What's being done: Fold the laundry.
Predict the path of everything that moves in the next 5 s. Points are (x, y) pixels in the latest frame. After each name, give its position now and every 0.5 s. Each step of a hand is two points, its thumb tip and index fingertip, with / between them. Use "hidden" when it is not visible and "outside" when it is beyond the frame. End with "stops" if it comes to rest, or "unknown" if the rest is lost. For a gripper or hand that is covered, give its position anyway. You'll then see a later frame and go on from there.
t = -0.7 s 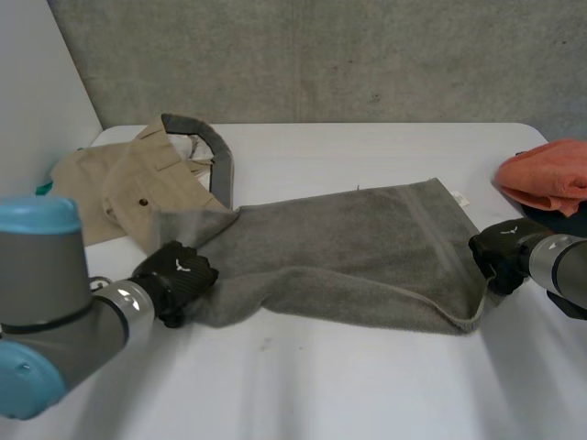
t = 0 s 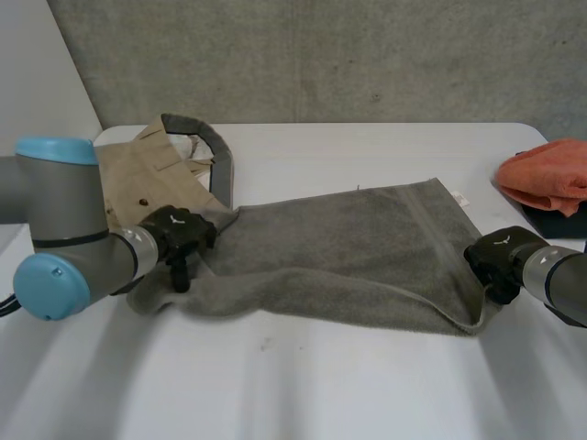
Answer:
gray towel: (331, 258) (331, 244) (330, 231) (326, 222) (310, 230) (310, 230) (316, 240) (342, 292) (333, 127) (331, 120) (338, 211)
left robot hand: (182, 287)/(211, 244) (182, 280)/(205, 247) (182, 274)/(200, 250) (183, 264)/(198, 241) (181, 254)/(206, 204) (166, 298)/(192, 252) (146, 322)/(165, 298) (122, 375)/(143, 354) outside (150, 182)/(162, 168) (154, 195)/(166, 179)
right robot hand: (493, 296)/(484, 285) (495, 285)/(487, 274) (496, 274)/(490, 263) (497, 265)/(491, 253) (495, 263)/(489, 250) (496, 268)/(490, 256) (508, 283)/(500, 271) (574, 357)/(559, 345) outside (528, 208)/(517, 197) (533, 216)/(522, 203)

